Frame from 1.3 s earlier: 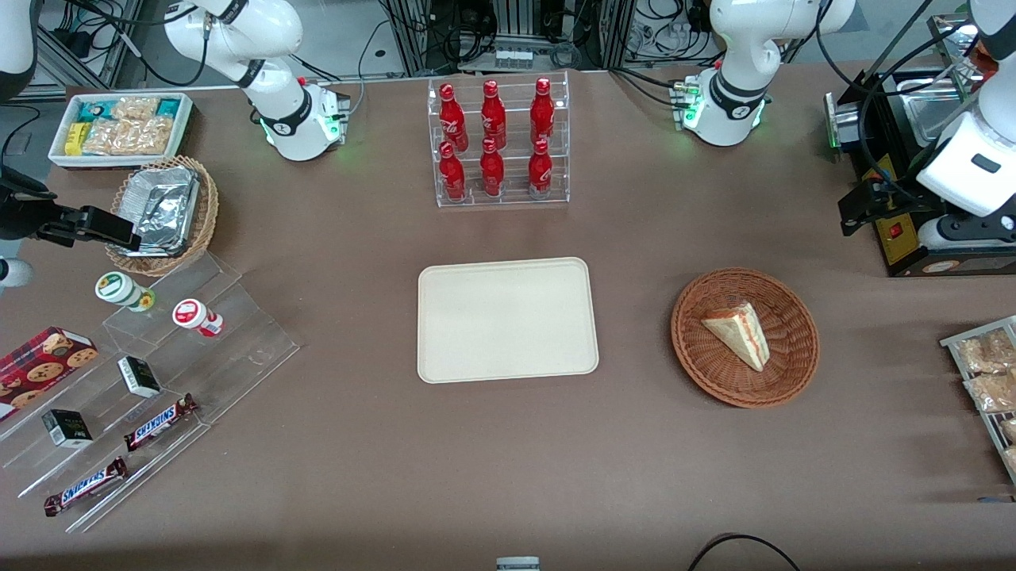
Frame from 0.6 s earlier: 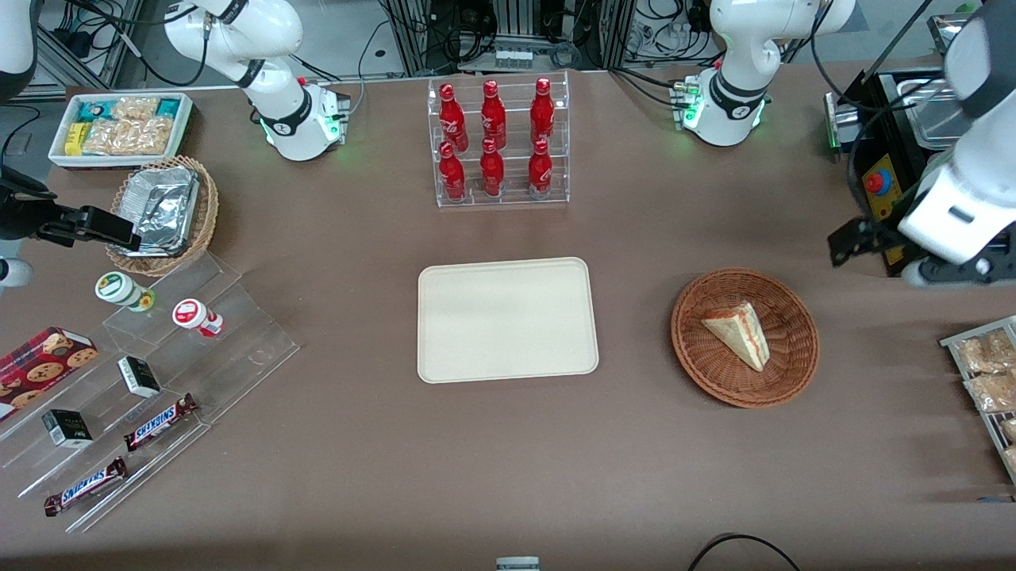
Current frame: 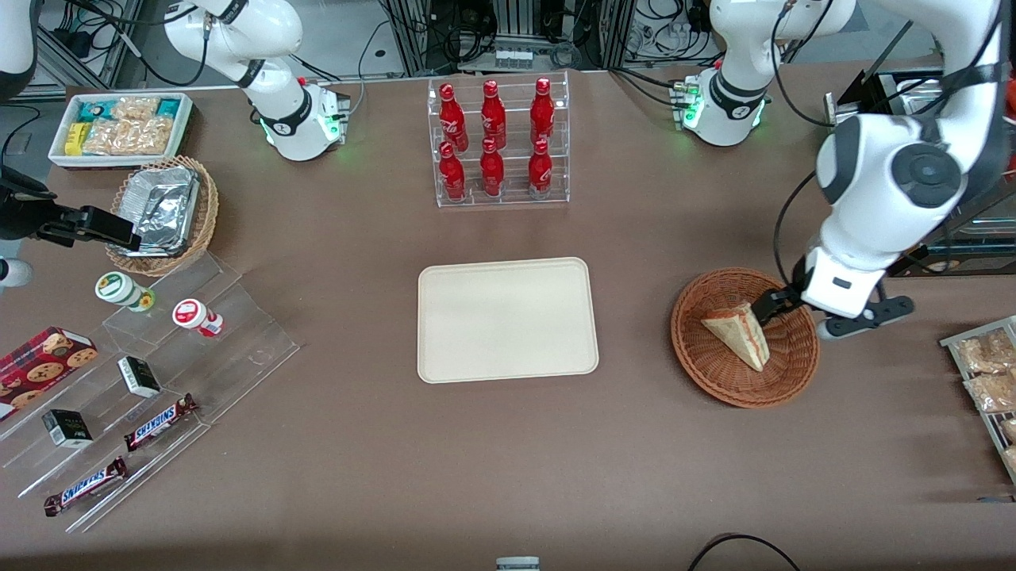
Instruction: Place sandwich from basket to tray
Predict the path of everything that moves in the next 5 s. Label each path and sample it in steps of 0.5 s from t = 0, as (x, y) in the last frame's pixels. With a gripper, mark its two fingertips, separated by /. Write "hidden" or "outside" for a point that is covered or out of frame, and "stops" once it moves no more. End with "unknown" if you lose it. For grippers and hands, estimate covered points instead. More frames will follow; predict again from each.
triangular sandwich: (740, 335) (740, 335) (740, 335) (740, 335) (741, 338) (744, 334) (679, 329) (608, 327) (549, 325) (507, 324) (505, 327)
gripper: (760, 323)/(806, 307) (740, 322)/(777, 301) (729, 327)/(763, 306) (724, 328)/(756, 307) (727, 328)/(743, 318) (747, 321)/(754, 316) (678, 306)/(687, 303) (570, 294)/(579, 293) (513, 293)/(521, 293) (502, 305)/(509, 305) (500, 309)/(507, 309)

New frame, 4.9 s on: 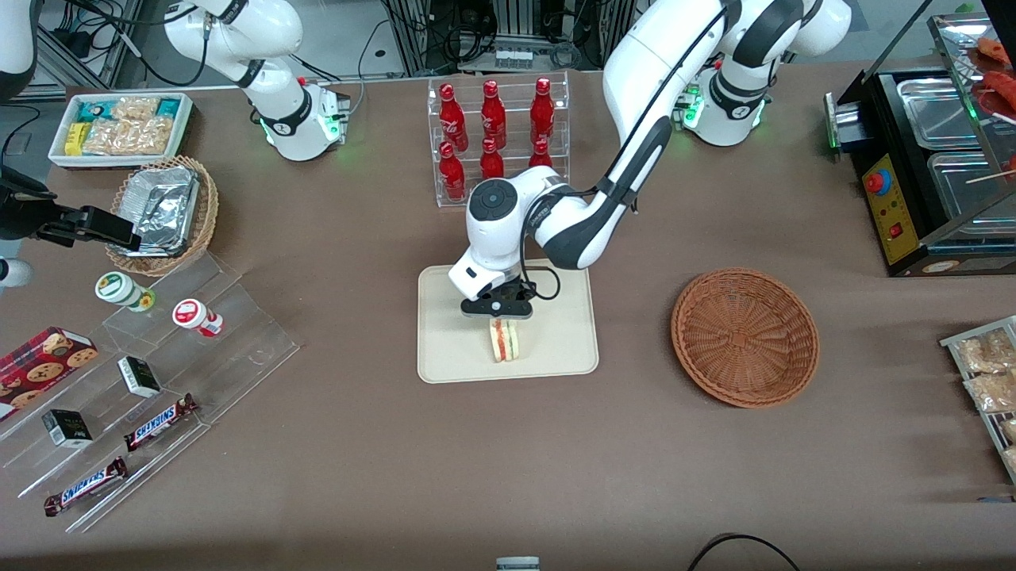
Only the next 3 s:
gripper: (499, 309)/(507, 309) (490, 310)/(514, 310) (477, 312)/(524, 306) (553, 326)/(604, 308) (681, 316)/(738, 300) (798, 304)/(860, 292) (853, 284)/(915, 275)

